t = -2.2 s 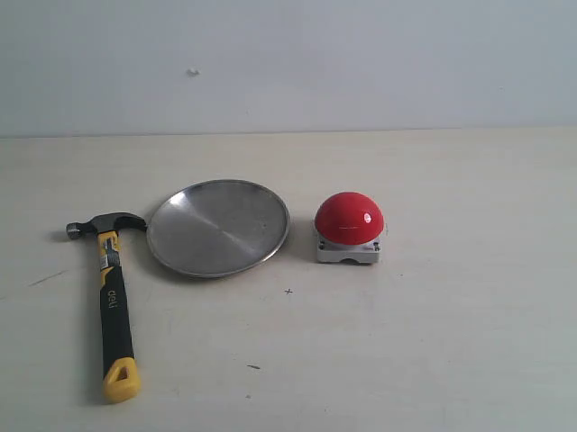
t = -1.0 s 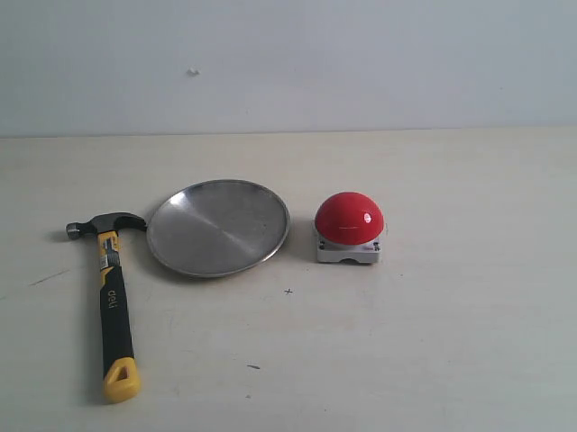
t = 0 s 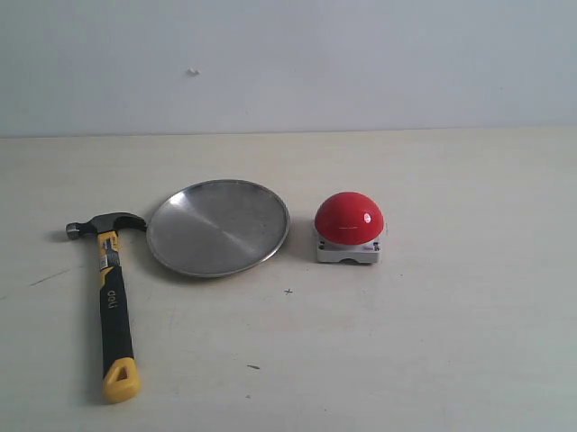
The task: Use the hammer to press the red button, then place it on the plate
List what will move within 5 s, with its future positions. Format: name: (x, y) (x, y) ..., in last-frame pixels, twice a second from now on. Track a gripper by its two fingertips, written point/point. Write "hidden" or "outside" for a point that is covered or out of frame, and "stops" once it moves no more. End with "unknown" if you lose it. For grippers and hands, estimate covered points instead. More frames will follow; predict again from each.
robot's left gripper: outside outside outside (60, 270)/(105, 253) (86, 251)/(129, 234) (80, 256)/(123, 241) (83, 247)/(125, 233) (86, 246)/(127, 231) (90, 257)/(131, 243) stops

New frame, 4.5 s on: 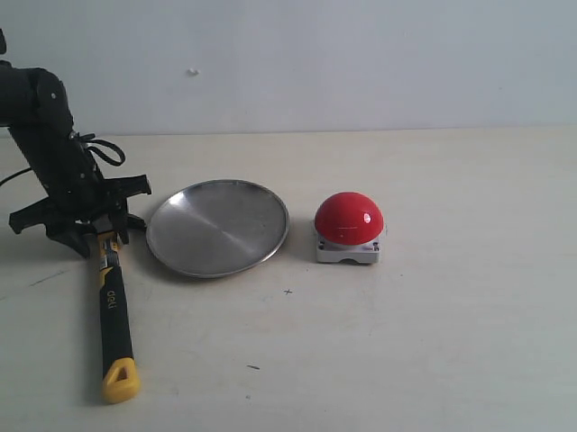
black and yellow claw hammer: (114, 304) (114, 304) (114, 304) (110, 306) (102, 309) (88, 313) (77, 319) (87, 301) (119, 273) (163, 239) (202, 224)
robot's left gripper: (89, 256)/(130, 243) (90, 259)/(130, 245) (90, 258)/(130, 245) (90, 258)/(129, 246) (94, 255)/(119, 248) (90, 250)/(115, 245) (86, 251)/(111, 247) (101, 233)/(124, 226) (118, 213)/(136, 203) (155, 170)/(168, 156) (182, 160)/(189, 144)

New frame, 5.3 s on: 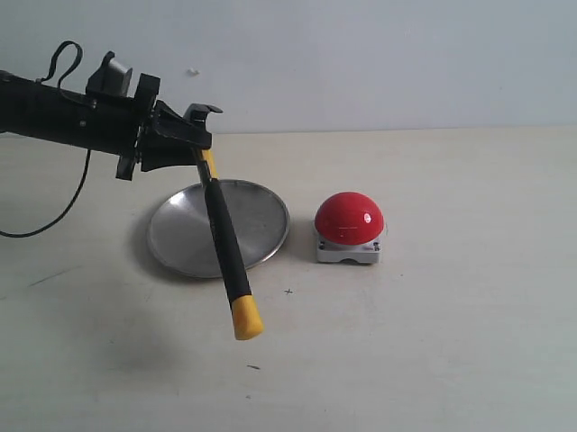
black and yellow claw hammer: (223, 222) (235, 220) stops
robot's left gripper: (208, 158)/(215, 142) (219, 154)/(226, 138) stops
robot's right gripper: outside outside outside outside (545, 216)/(558, 215) (445, 193)/(484, 200) (319, 217)/(363, 219) (272, 246)/(320, 239) (242, 254)/(289, 245) (232, 261)/(278, 252) (218, 249)/(265, 245)

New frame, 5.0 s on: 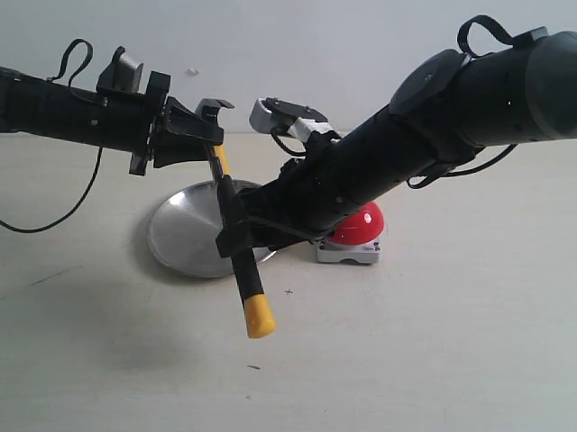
black and yellow claw hammer: (235, 219) (237, 214) (238, 212) (238, 212) (245, 208) (249, 207) (249, 207) (253, 212) (255, 206) (267, 187) (339, 179)
robot's left gripper: (219, 152)/(226, 136) (220, 148)/(227, 132) (221, 146)/(227, 130) (221, 146)/(227, 130) (221, 145)/(227, 128) (220, 145)/(227, 129) (216, 151)/(227, 125) (202, 162)/(215, 137) (188, 161)/(203, 139) (177, 162)/(183, 156) (112, 135)/(113, 135)
robot's right gripper: (218, 249)/(265, 245) (226, 243)/(273, 237) (217, 257)/(270, 246) (221, 254)/(273, 245) (230, 258)/(264, 251) (235, 257)/(253, 253) (235, 252)/(254, 248) (240, 245)/(258, 242) (243, 238)/(261, 235) (248, 224)/(267, 221) (305, 209)/(325, 206)

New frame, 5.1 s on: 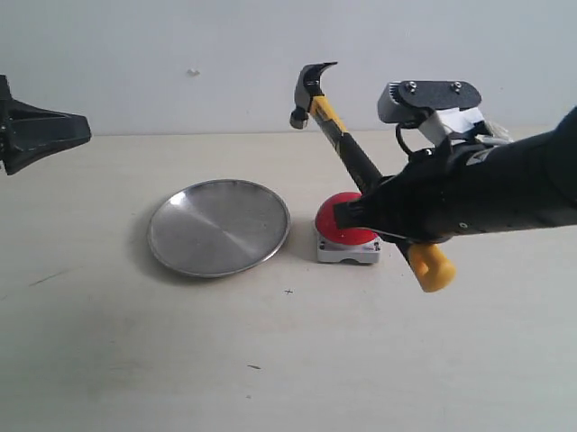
black and yellow claw hammer: (369, 179) (397, 212) (396, 209) (402, 181) (425, 190) (452, 201) (484, 214) (464, 214) (443, 197) (441, 190) (430, 213)
robot's left gripper: (94, 131)/(94, 130) outside outside outside outside stops
robot's right gripper: (345, 216)/(366, 213) (378, 250)/(399, 245) (378, 251)/(399, 245) (383, 220)/(404, 214) (395, 234)/(417, 228) (453, 244)/(475, 240) (494, 262)/(519, 257) (444, 241)/(466, 235) (428, 248)/(448, 240) (433, 179)/(455, 171) (420, 249)/(441, 241)

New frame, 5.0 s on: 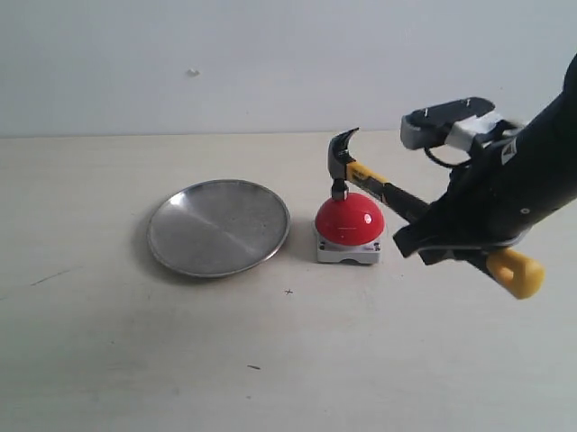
black and yellow claw hammer: (430, 216) (424, 168) (391, 145) (341, 138) (290, 131) (261, 132) (227, 177) (224, 199) (227, 207) (229, 215) (230, 220)
robot's right gripper: (421, 258)/(441, 250) (411, 162)/(434, 162) (382, 160)/(402, 163) (312, 185)/(329, 187) (272, 169)/(293, 169) (223, 145)/(246, 150) (197, 203)/(216, 212) (185, 215)/(203, 224) (209, 215)/(225, 224) (198, 211)/(213, 222) (198, 232)/(212, 243)

